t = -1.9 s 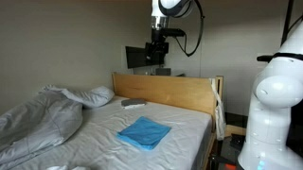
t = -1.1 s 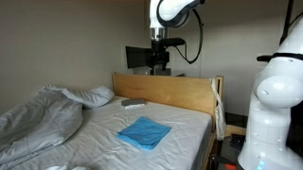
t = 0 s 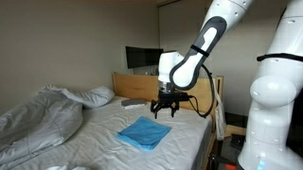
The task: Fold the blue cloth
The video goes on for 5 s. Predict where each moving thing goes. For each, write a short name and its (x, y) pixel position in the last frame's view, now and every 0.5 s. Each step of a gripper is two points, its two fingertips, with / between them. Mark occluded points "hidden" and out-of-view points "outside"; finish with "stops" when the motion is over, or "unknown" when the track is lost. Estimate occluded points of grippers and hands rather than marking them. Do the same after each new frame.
gripper: (172, 116)/(157, 118) (174, 121)/(159, 119) (184, 124)/(171, 120) (189, 130)/(176, 125) (184, 130)/(172, 125) (184, 130)/(172, 125) (174, 127)/(163, 123) (172, 142)/(161, 137) (161, 128)/(151, 124) (151, 121)/(143, 115) (149, 126)/(142, 118)

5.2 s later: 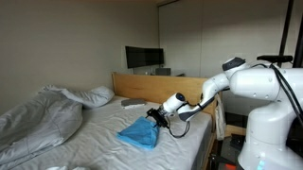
gripper: (154, 126)/(147, 118) (160, 136)/(151, 129) (159, 141)/(149, 136) (159, 139)/(149, 136) (156, 137)/(146, 134) (150, 135)/(145, 134) (143, 132)/(141, 132) (141, 130)/(139, 130) (150, 136)/(148, 136) (152, 136)/(147, 135) (150, 136)/(140, 134)

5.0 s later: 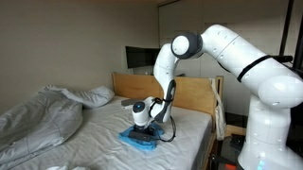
blue cloth: (142, 135) (142, 135) (143, 135) (140, 132) (139, 133) (139, 135) (136, 133) (135, 133) (134, 135) stops
gripper: (150, 136)/(140, 134) (151, 140)/(140, 137) (148, 140)/(143, 139) (144, 137)/(142, 136) (142, 135)/(139, 134) (147, 144)/(139, 142) (143, 141)/(131, 138) (129, 134)/(117, 131) (124, 138)/(111, 134) (120, 135)/(107, 131) (120, 135)/(107, 131)

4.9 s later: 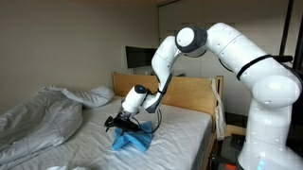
gripper: (120, 135)/(107, 131) (106, 148)/(92, 141) (92, 151)/(80, 140) (83, 149)/(77, 136) (83, 151)/(81, 135) (104, 165)/(104, 145) (104, 165)/(104, 145) (113, 161)/(114, 142) (124, 151)/(121, 135) (124, 145)/(118, 132) (124, 148)/(117, 135)

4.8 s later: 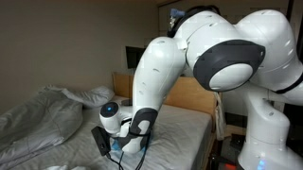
gripper: (124, 146)/(117, 134) (126, 149)/(119, 138) (121, 147)/(117, 141) (117, 144)/(116, 144) (116, 148)/(115, 147) (118, 139)/(118, 138) (120, 130)/(120, 129) (109, 144)/(106, 140) (124, 156)/(117, 149) (135, 152)/(124, 144) (130, 152)/(119, 144)

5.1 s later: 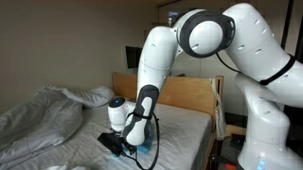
blue cloth: (133, 138) (133, 138) (133, 138) (132, 138) (131, 138) (129, 139) (128, 138) (126, 132) (127, 126) (128, 129) (129, 129)
gripper: (132, 154)/(121, 145) (135, 155)/(125, 147) (129, 151)/(125, 147) (125, 146)/(125, 145) (123, 144)/(122, 143) (115, 136)/(114, 135) (114, 131)/(114, 131) (119, 121)/(118, 120) (123, 112)/(123, 111) (129, 116)/(129, 116) (132, 117)/(132, 117)

